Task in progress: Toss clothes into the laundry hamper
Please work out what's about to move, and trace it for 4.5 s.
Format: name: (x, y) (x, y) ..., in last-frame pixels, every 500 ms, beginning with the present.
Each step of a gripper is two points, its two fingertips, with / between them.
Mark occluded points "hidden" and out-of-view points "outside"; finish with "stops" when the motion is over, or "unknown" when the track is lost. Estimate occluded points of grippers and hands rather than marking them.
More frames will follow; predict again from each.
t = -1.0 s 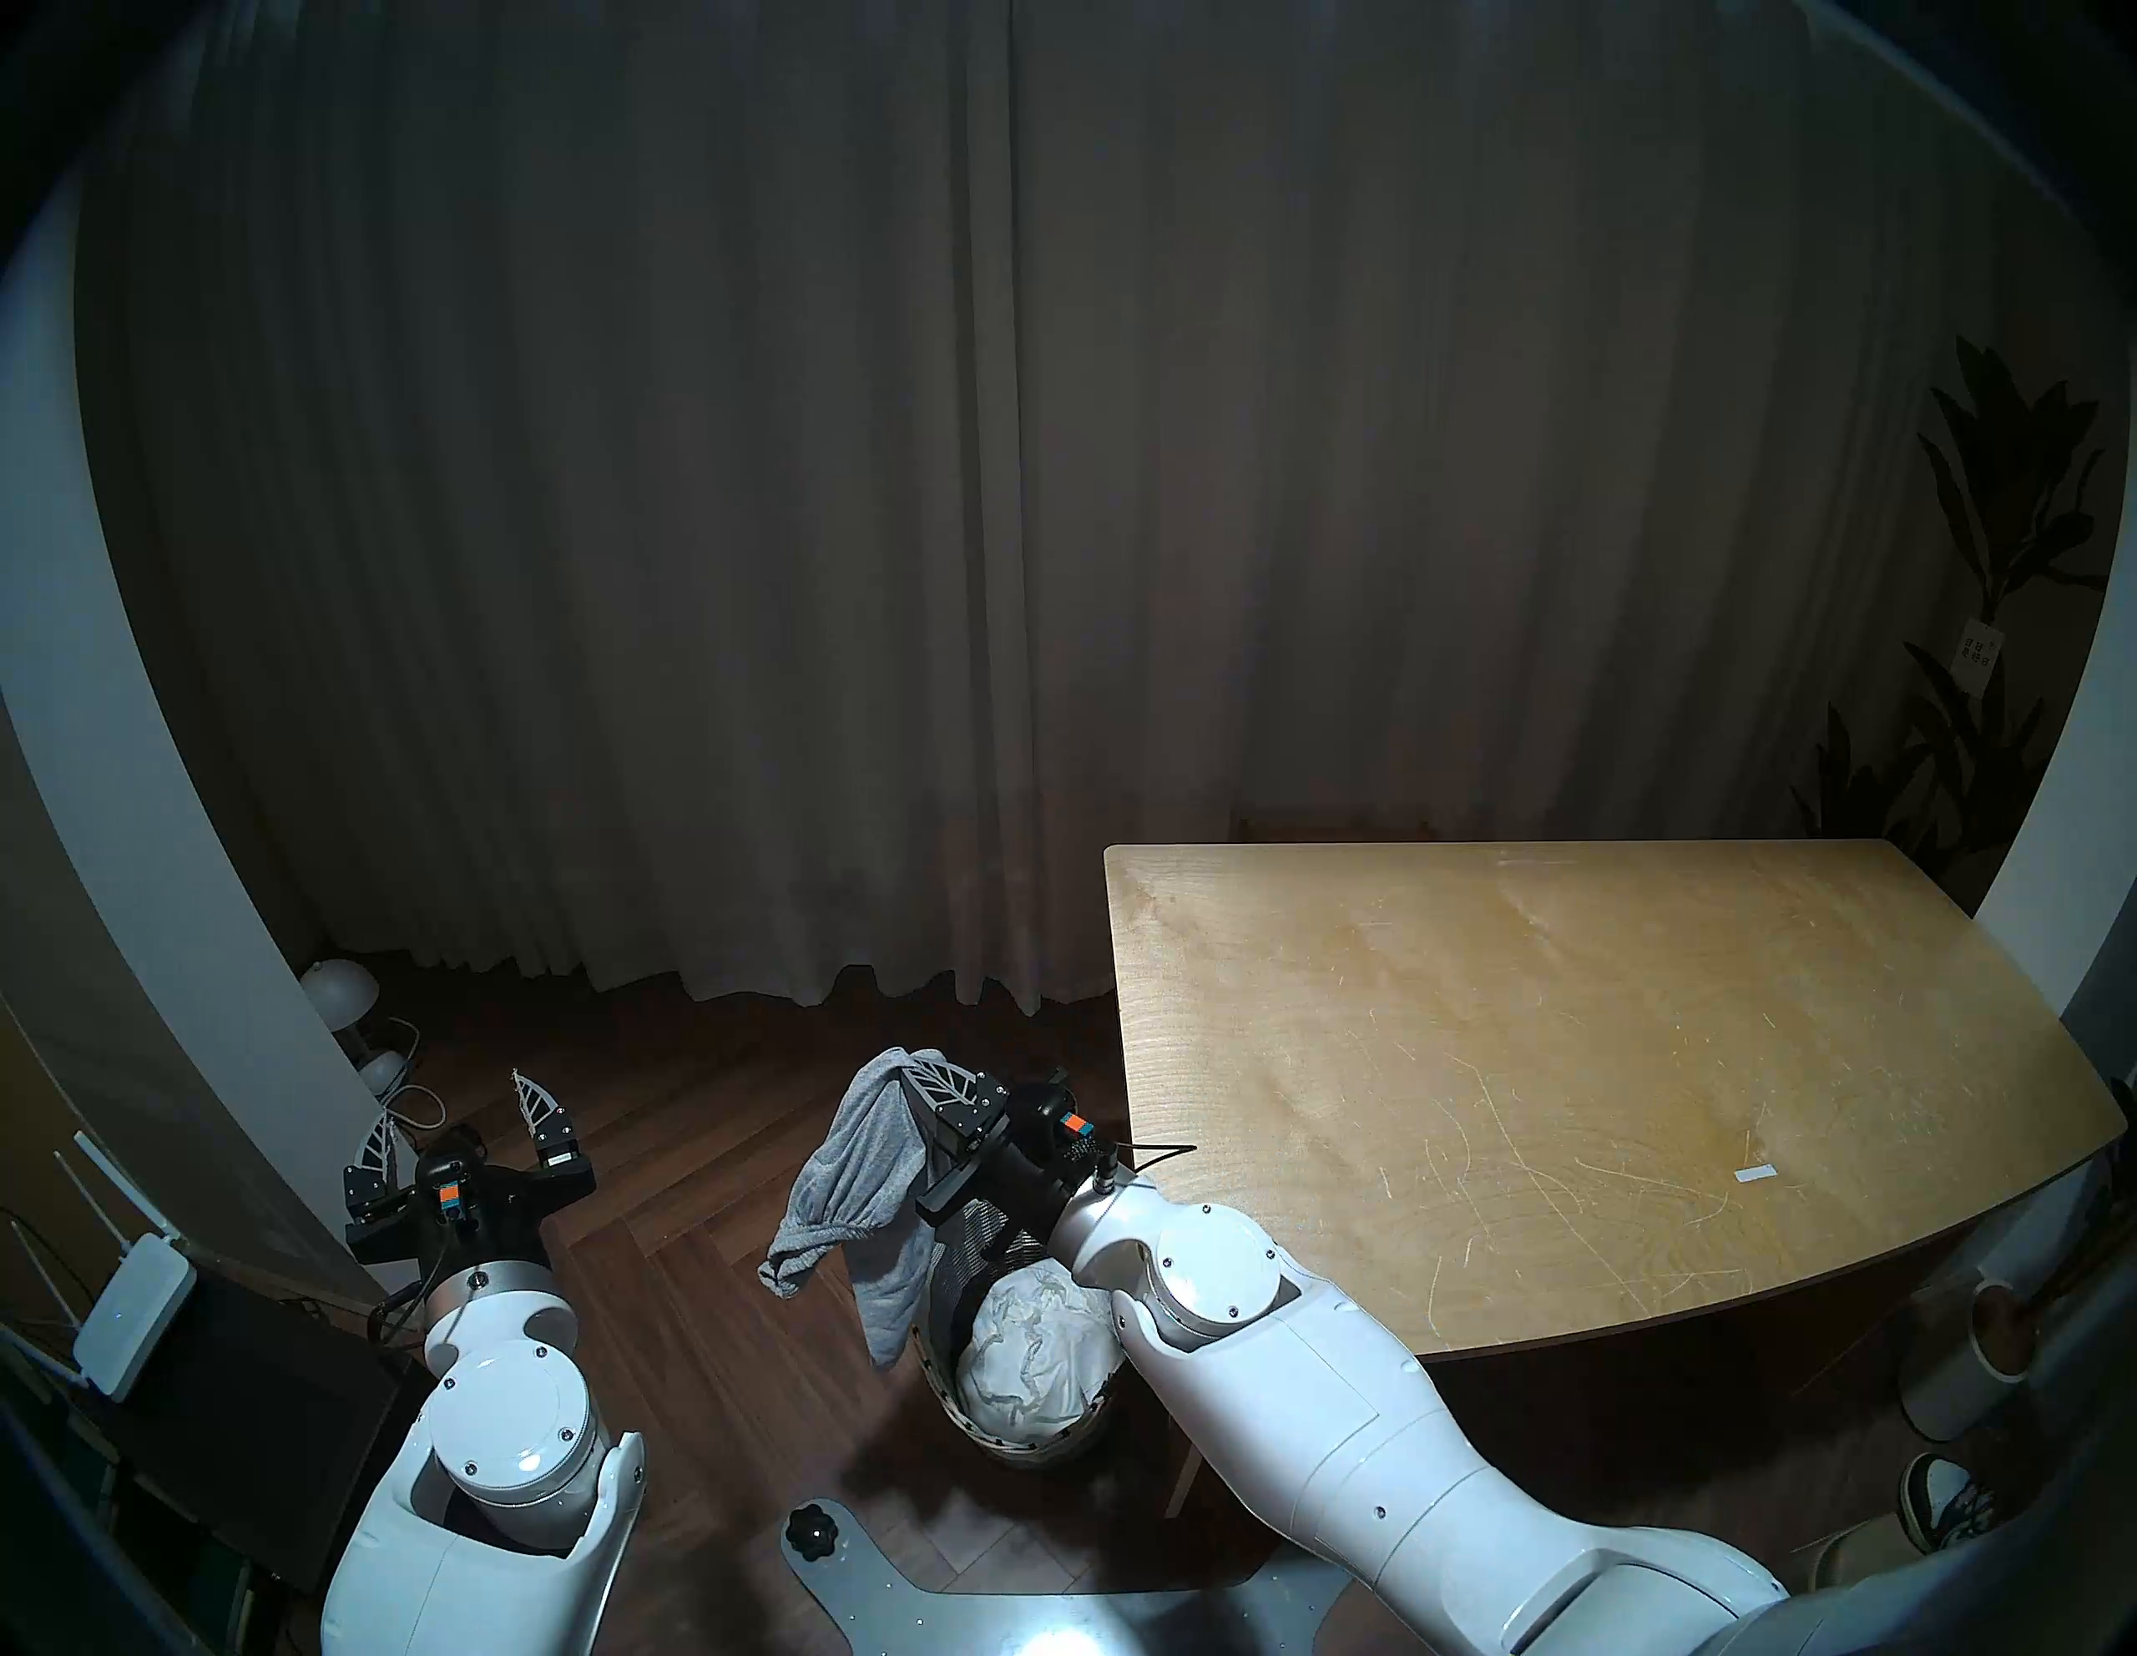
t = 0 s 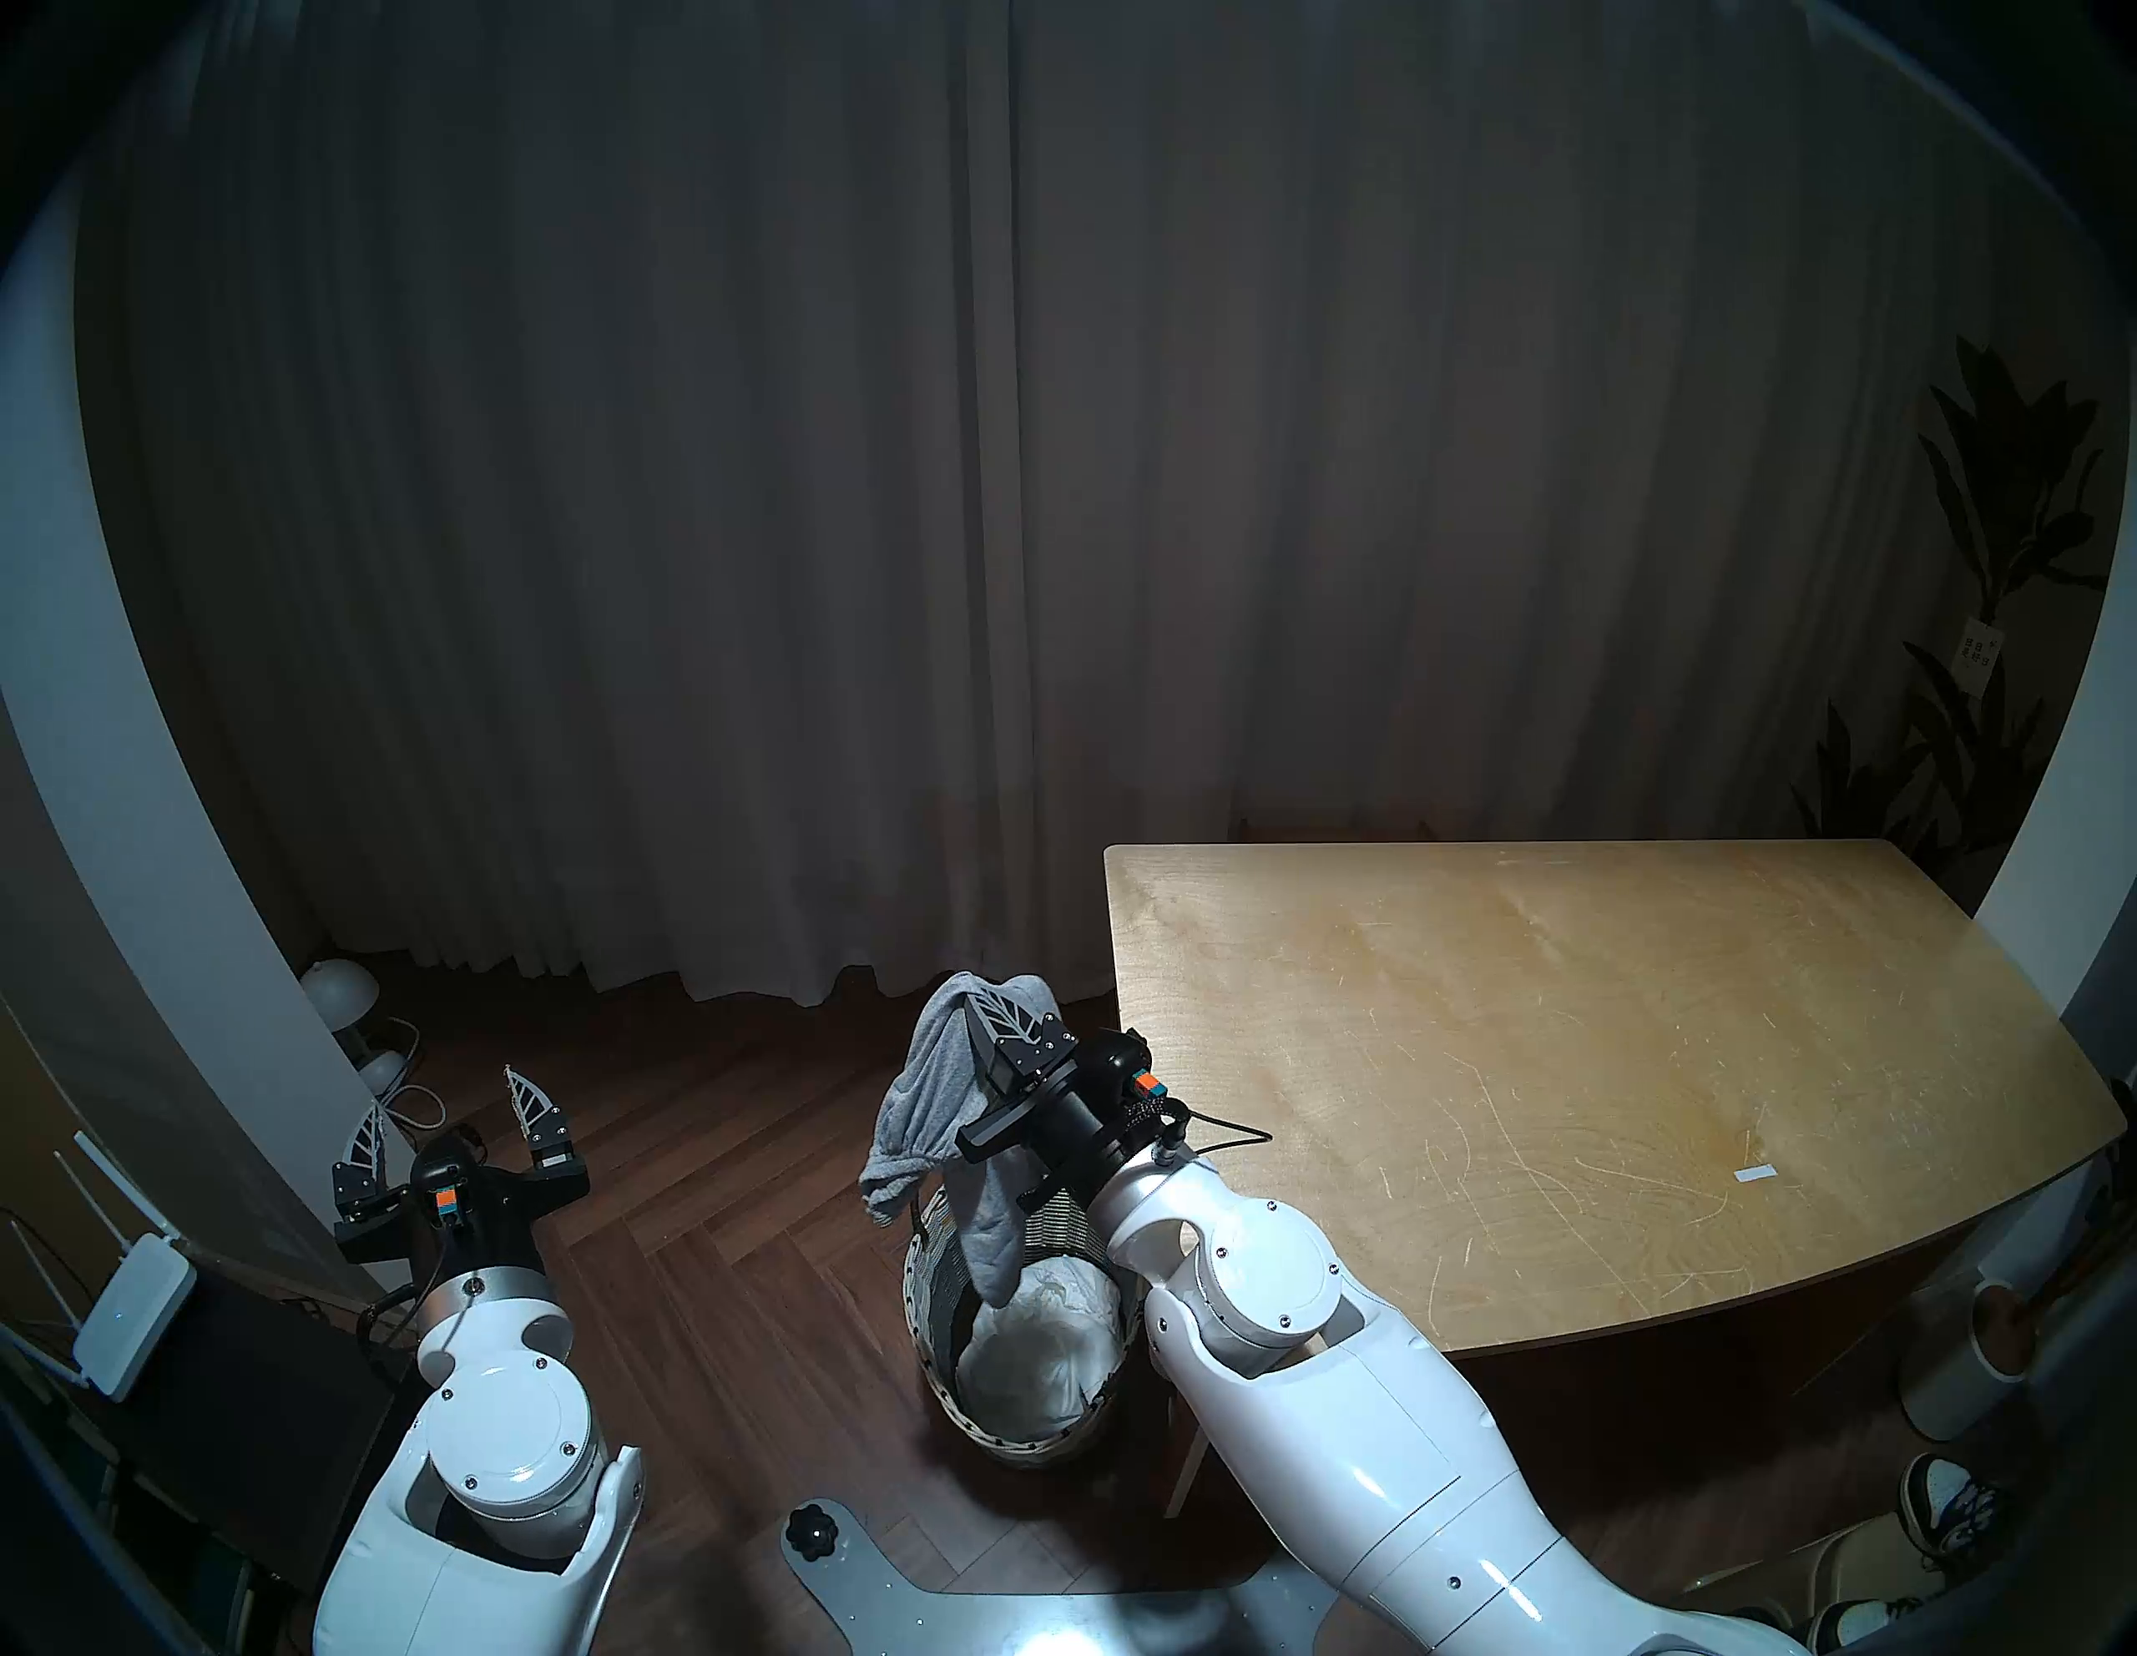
grey garment: (968, 1118) (985, 1111) (980, 1124) (965, 1131) (982, 1109) (982, 1095) (1015, 1312) (1023, 1322) (1031, 1333) (1035, 1339)
robot's right gripper: (965, 990)/(962, 992) (987, 980)/(984, 981) (965, 997)/(963, 998) (963, 1003)/(960, 1004) (969, 990)/(966, 991) (962, 972)/(959, 973) (979, 930)/(898, 960) (1007, 919)/(928, 949) (1106, 790)/(1019, 797) (1393, 623)/(1302, 603)

